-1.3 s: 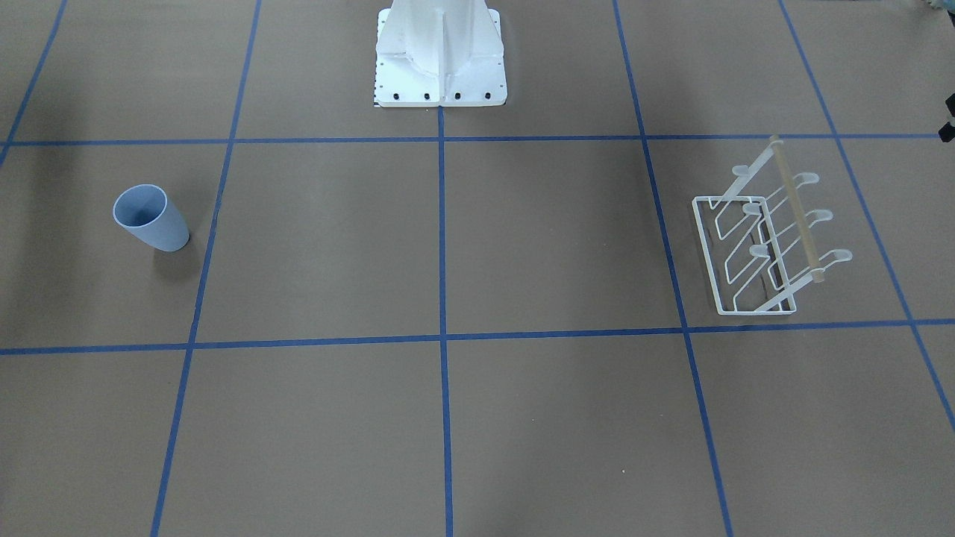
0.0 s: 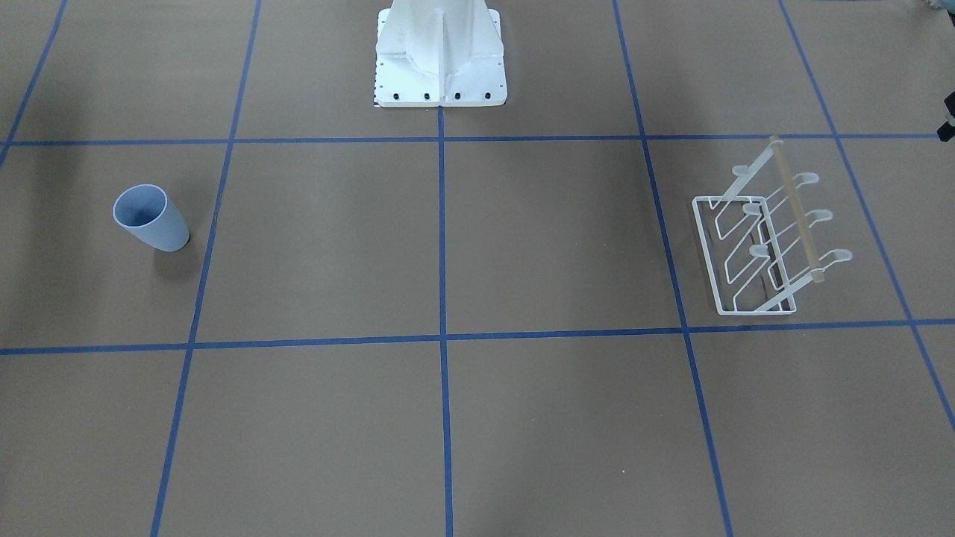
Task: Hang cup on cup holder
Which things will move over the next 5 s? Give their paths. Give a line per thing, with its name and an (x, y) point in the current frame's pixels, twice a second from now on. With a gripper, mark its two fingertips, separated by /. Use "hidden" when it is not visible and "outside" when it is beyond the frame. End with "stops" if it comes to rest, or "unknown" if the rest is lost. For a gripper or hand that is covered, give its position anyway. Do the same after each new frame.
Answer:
light blue cup: (152, 218) (152, 218) (152, 218) (152, 218) (152, 218) (152, 218) (152, 218) (153, 211) (153, 203) (169, 197) (208, 195)
robot's left gripper: outside/(946, 138) outside/(946, 139) outside/(946, 140) outside/(946, 140) outside/(946, 140) outside/(947, 141) outside/(947, 145) outside/(948, 145) outside/(949, 146) outside/(950, 147) outside/(926, 163)
robot's right gripper: outside outside (68, 203)/(8, 214) (115, 191)/(58, 201) (141, 199)/(84, 209) (142, 208)/(84, 216) (141, 214)/(85, 221) (135, 212)/(126, 214) (127, 203)/(124, 203) (146, 201)/(143, 202) (191, 200)/(189, 200)

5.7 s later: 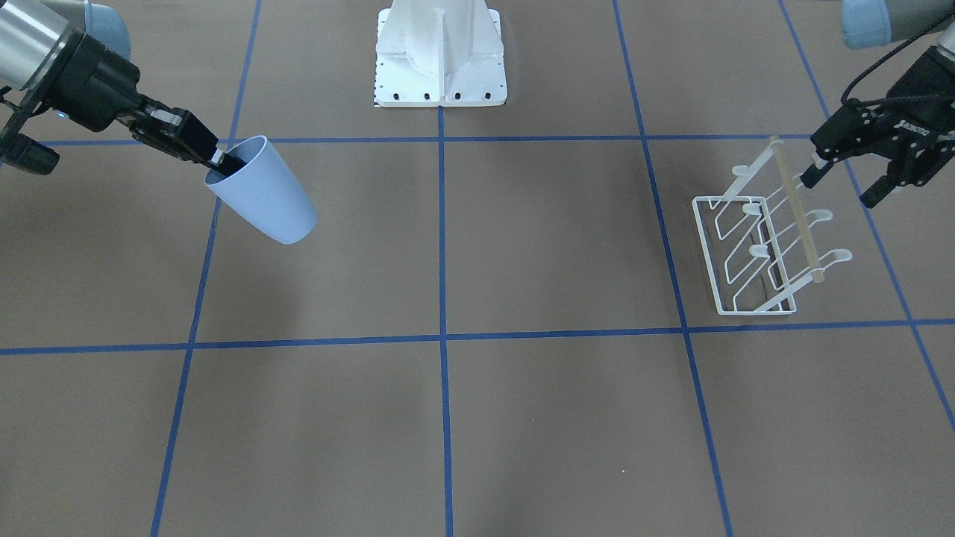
light blue cup: (263, 191) (297, 159) (332, 128) (367, 96) (382, 72) (397, 48) (410, 26) (418, 11) (419, 2) (412, 1) (411, 0)
robot's left gripper: (867, 203)/(810, 185) (749, 189)/(704, 170) (642, 173)/(601, 153) (573, 157)/(542, 133) (544, 137)/(516, 111) (509, 85)/(497, 53) (478, 48)/(471, 7) (465, 35)/outside (460, 16)/outside stops
robot's right gripper: (237, 182)/(235, 182) (285, 154)/(284, 154) (318, 134)/(317, 135) (339, 101)/(337, 102) (379, 51)/(378, 53) (387, 32)/(387, 34) (390, 20)/(390, 22) (401, 1)/(401, 3) outside outside outside

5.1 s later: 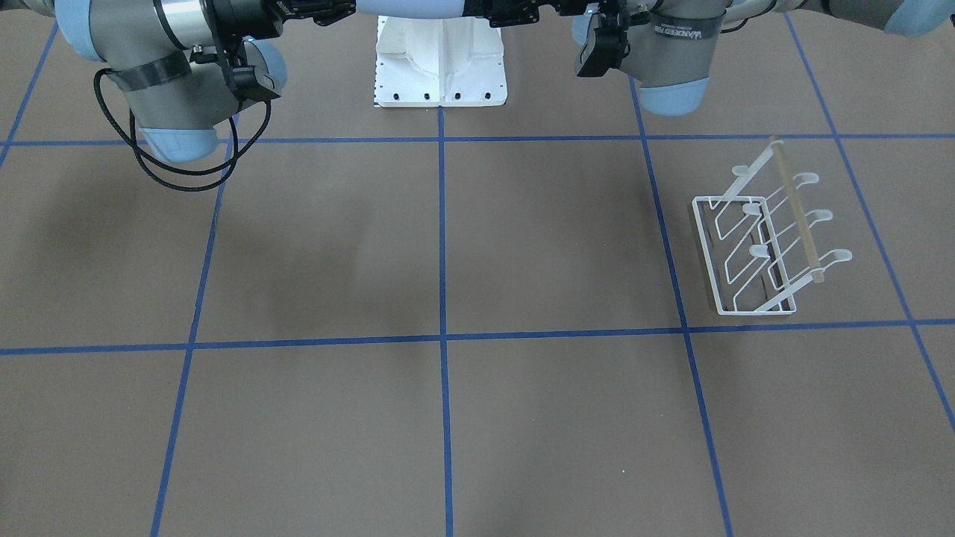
light blue cup: (410, 0) (412, 0) (413, 0) (447, 20) (498, 53) (623, 145) (748, 237) (780, 239) (794, 232) (789, 238) (785, 243)
robot's left gripper: (454, 10)/outside (445, 6)/outside (444, 4)/outside (475, 28)/outside (569, 120)/(561, 85) (702, 203)/(681, 180) (792, 233)/(756, 223) (822, 214)/(775, 209) (838, 216)/(788, 213) (839, 229)/(789, 227) (822, 233)/(773, 232)
robot's right gripper: outside outside outside/(385, 14) (322, 10)/(344, 56) (263, 120)/(268, 168) (200, 218)/(182, 257) (127, 277)/(84, 310) (47, 297)/outside (13, 276)/outside outside outside

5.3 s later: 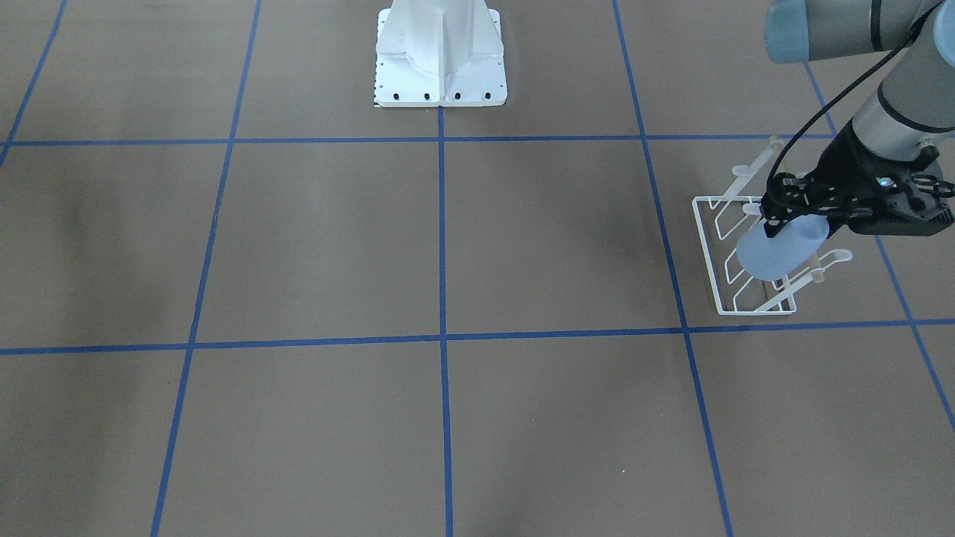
light blue cup: (782, 246) (770, 248) (760, 252) (753, 260) (746, 268) stops
robot's left gripper: (820, 233)/(772, 231) (808, 233)/(760, 232) (795, 240)/(749, 238) (789, 241)/(744, 240) (786, 240)/(741, 239) (794, 236)/(733, 233) (879, 225)/(810, 215) outside/(950, 188) outside outside outside

